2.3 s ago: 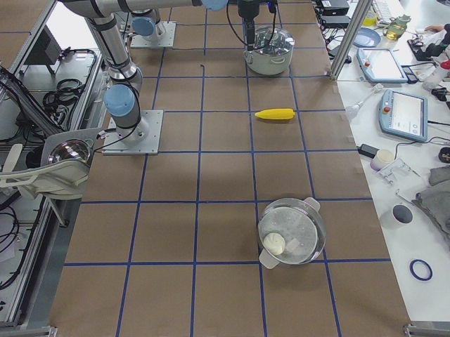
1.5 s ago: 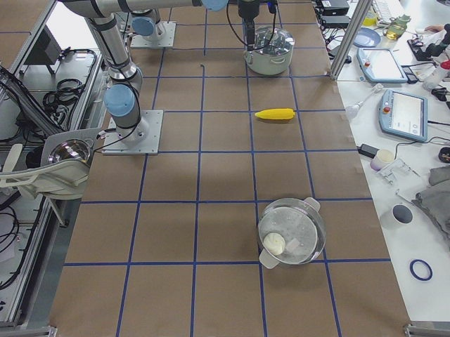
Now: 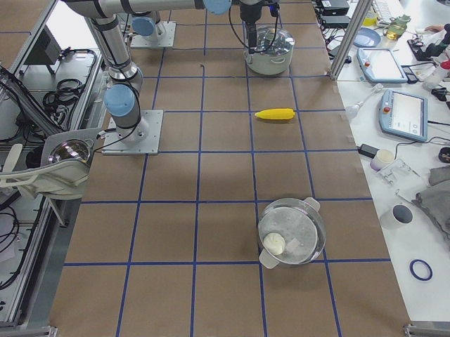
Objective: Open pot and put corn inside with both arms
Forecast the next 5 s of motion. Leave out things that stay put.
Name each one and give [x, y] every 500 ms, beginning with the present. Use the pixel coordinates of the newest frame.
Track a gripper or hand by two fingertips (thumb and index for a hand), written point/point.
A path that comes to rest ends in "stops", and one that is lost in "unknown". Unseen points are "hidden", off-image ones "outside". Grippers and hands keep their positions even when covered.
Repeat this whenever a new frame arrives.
yellow corn cob: [275, 114] [275, 114] [275, 114] [275, 114] [275, 114] [275, 114] [275, 114] [275, 114] [276, 111] [279, 88] [279, 57]
glass pot lid: [271, 39] [271, 39] [271, 39] [271, 39] [271, 39] [271, 39] [272, 31] [275, 20] [275, 11] [265, 8] [254, 9]
robot's left gripper: outside outside outside/[261, 1] [269, 10]/[274, 19] [272, 24]/[276, 34] [272, 28]/[275, 38] [272, 32]/[274, 37] [277, 19]/[278, 24] [277, 3]/[278, 7] outside/[269, 3] [256, 7]/[256, 11]
robot's right gripper: [250, 40]/[252, 53] [250, 40]/[252, 54] [252, 43]/[254, 57] [266, 64]/[268, 79] [270, 84]/[273, 99] [274, 97]/[276, 111] [276, 104]/[277, 118] [276, 108]/[278, 122] [278, 111]/[278, 119] [282, 98]/[282, 102] [281, 56]/[283, 60]

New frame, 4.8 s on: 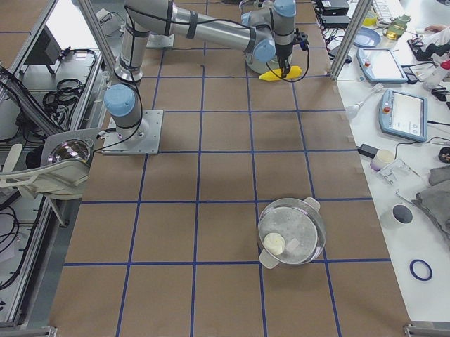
yellow corn cob: [281, 74] [277, 37] [273, 38] [269, 38] [267, 40] [268, 44] [268, 47] stops
glass pot lid: [259, 6] [247, 14] [247, 18] [247, 21] stops
robot's left gripper: [261, 3]/[261, 7] [253, 11]/[252, 16] [250, 14]/[250, 19] [251, 9]/[250, 17] outside outside outside outside stops
robot's right gripper: [282, 73]/[284, 78] [277, 34]/[278, 38] [268, 26]/[269, 30] [268, 35]/[269, 38] [269, 41]/[269, 45] [268, 46]/[269, 50] [267, 46]/[268, 53] [268, 39]/[270, 51] [272, 32]/[274, 44] [274, 34]/[278, 46] [259, 42]/[263, 56]

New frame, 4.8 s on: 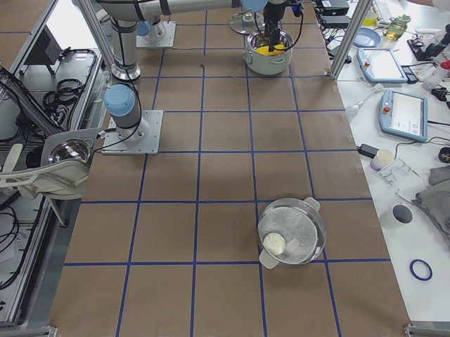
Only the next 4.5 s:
human hand: outside [413, 17]/[409, 12] [416, 24]/[411, 20] [419, 33]/[415, 30] [420, 38]/[416, 35] stops
robot's right gripper: [267, 38]/[270, 52] [257, 45]/[261, 59] [256, 40]/[260, 54] stops

